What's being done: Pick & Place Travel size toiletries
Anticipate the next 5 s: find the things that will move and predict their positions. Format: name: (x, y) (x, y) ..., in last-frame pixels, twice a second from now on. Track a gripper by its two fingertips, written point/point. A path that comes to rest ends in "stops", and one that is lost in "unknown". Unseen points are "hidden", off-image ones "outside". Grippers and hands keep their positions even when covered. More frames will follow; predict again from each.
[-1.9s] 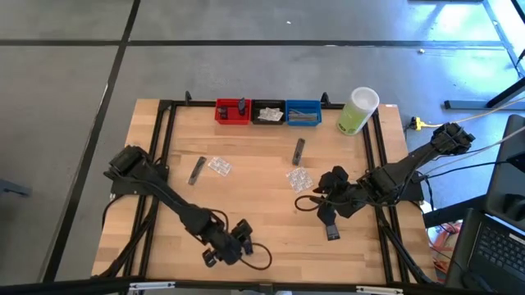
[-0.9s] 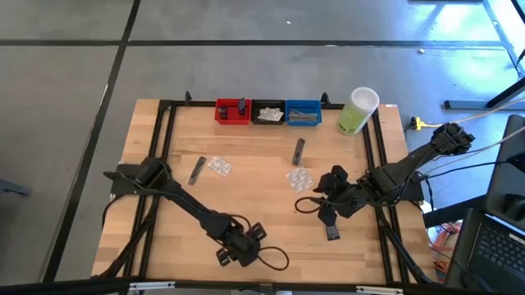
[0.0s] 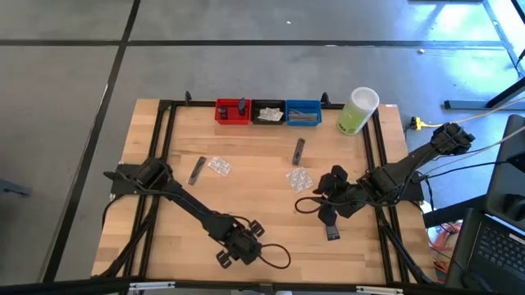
dark blue toiletry tube: hidden hidden (256, 256) (249, 261) (243, 264) (243, 261) (242, 261) (241, 261) (243, 257) (250, 251) (252, 250)
robot's left gripper: (251, 247)/(245, 252) (262, 254)/(256, 261) (260, 262)/(251, 268) (248, 270)/(240, 275) (244, 270)/(236, 273) (245, 267)/(235, 272) (245, 266)/(235, 270) (245, 265)/(234, 270) (253, 257)/(244, 262) (255, 256)/(245, 261) (258, 253)/(248, 259)
robot's right gripper: (311, 199)/(313, 193) (306, 209)/(307, 204) (287, 230)/(286, 223) (285, 242)/(281, 230) (271, 242)/(267, 228) (257, 246)/(253, 234) (250, 254)/(244, 240) (255, 249)/(250, 235) (256, 252)/(250, 236) (255, 249)/(251, 238) (255, 247)/(252, 240)

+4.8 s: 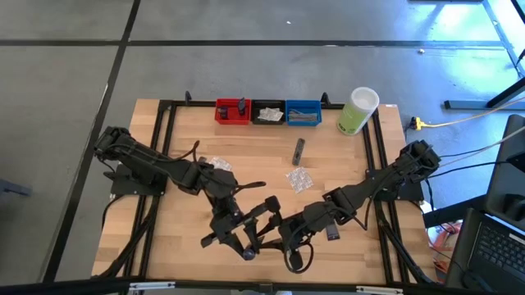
dark blue toiletry tube: (252, 250) (252, 250) (252, 247) (258, 239) (267, 229) (271, 229) (288, 238) (287, 244) (284, 241) stops
robot's left gripper: (257, 254)/(248, 259) (257, 253)/(248, 259) (262, 251)/(249, 260) (258, 237)/(245, 250) (259, 211)/(257, 227) (277, 219)/(276, 235) (282, 222)/(281, 240) (289, 235)/(286, 253) (290, 231)/(288, 250) (290, 233)/(289, 247) (292, 233)/(290, 245)
robot's right gripper: (255, 248)/(252, 240) (254, 246)/(253, 242) (255, 245)/(254, 242) (271, 243)/(271, 241) (284, 229)/(284, 228) (284, 227)/(284, 226) (297, 231)/(297, 230) (293, 239)/(293, 238) (288, 233)/(288, 232) stops

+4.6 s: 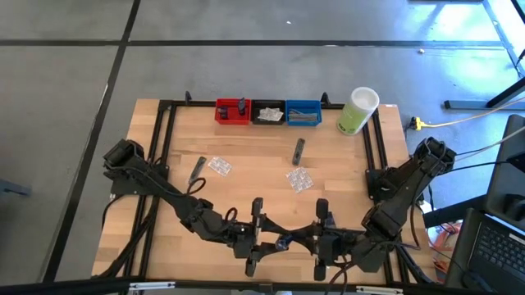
dark blue toiletry tube: (283, 242) (283, 242) (283, 243) (284, 243) (280, 231) (275, 224) (273, 221) stops
robot's left gripper: (290, 234)/(289, 248) (292, 232)/(291, 243) (291, 236)/(290, 242) (291, 235)/(290, 241) (286, 226)/(285, 229) (278, 221)/(278, 224) (272, 222)/(272, 224) (272, 218)/(272, 221) stops
robot's right gripper: (287, 235)/(287, 234) (286, 238)/(286, 237) (287, 237)/(287, 236) (292, 242)/(292, 234) (296, 249)/(296, 234) (279, 236)/(279, 218) (271, 228)/(271, 211) (272, 227)/(272, 211) stops

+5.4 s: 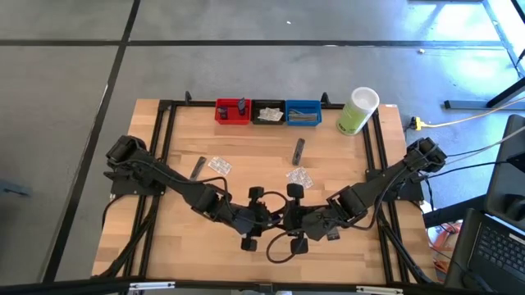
dark blue toiletry tube: (276, 218) (277, 220) (287, 217) (290, 218) (288, 218) (277, 209) (275, 203) (272, 198) (267, 181) (264, 164) (266, 151)
robot's left gripper: (275, 217)/(274, 226) (256, 204)/(255, 217) (247, 204)/(250, 217) (255, 205)/(256, 219) (257, 199)/(257, 215) (256, 196)/(255, 213) (258, 191)/(258, 205) (258, 200)/(258, 200) (253, 185)/(253, 185) (245, 166)/(245, 166) (254, 154)/(254, 154)
robot's right gripper: (272, 224)/(272, 215) (276, 224)/(276, 215) (287, 222)/(288, 212) (292, 223)/(293, 212) (293, 224)/(294, 212) (283, 215)/(283, 203) (278, 210)/(278, 197) (277, 210)/(277, 195) (302, 206)/(305, 185) (305, 200)/(305, 199) (316, 187)/(316, 187)

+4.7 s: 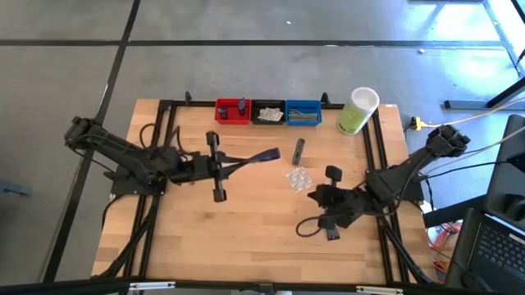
dark blue toiletry tube: (262, 157) (268, 147) (261, 129) (258, 123) (248, 110) (232, 98) (226, 90) (225, 92) (225, 96) (226, 100) (227, 103)
robot's left gripper: (249, 161)/(249, 161) (255, 151)/(255, 151) (250, 131)/(250, 131) (249, 128)/(249, 128) (245, 109)/(245, 110) (228, 89)/(228, 89) (224, 78)/(224, 78) (221, 89)/(221, 89) (223, 88)/(223, 88) (224, 97)/(224, 97) (224, 101)/(224, 101)
robot's right gripper: (308, 195)/(308, 194) (321, 183)/(321, 183) (324, 181)/(324, 179) (324, 183)/(324, 179) stops

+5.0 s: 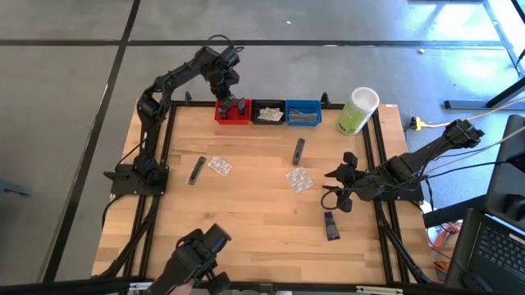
robot's left gripper: (224, 101)/(224, 101) (225, 101)/(225, 101) (226, 104)/(226, 104) (226, 99)/(228, 102) (226, 90)/(229, 93) (246, 103)/(248, 108) (263, 141)/(264, 147) (256, 186)/(256, 189) (235, 187)/(235, 190) (225, 178)/(225, 181) (225, 177)/(224, 181)
robot's right gripper: (323, 186)/(325, 176) (323, 186)/(325, 177) (323, 185)/(325, 177) (323, 185)/(324, 178) (323, 184)/(324, 178) (324, 188)/(324, 182) (325, 196)/(325, 189) (317, 198)/(316, 189) (306, 199)/(307, 192) (317, 205)/(319, 201) (331, 219)/(334, 216)

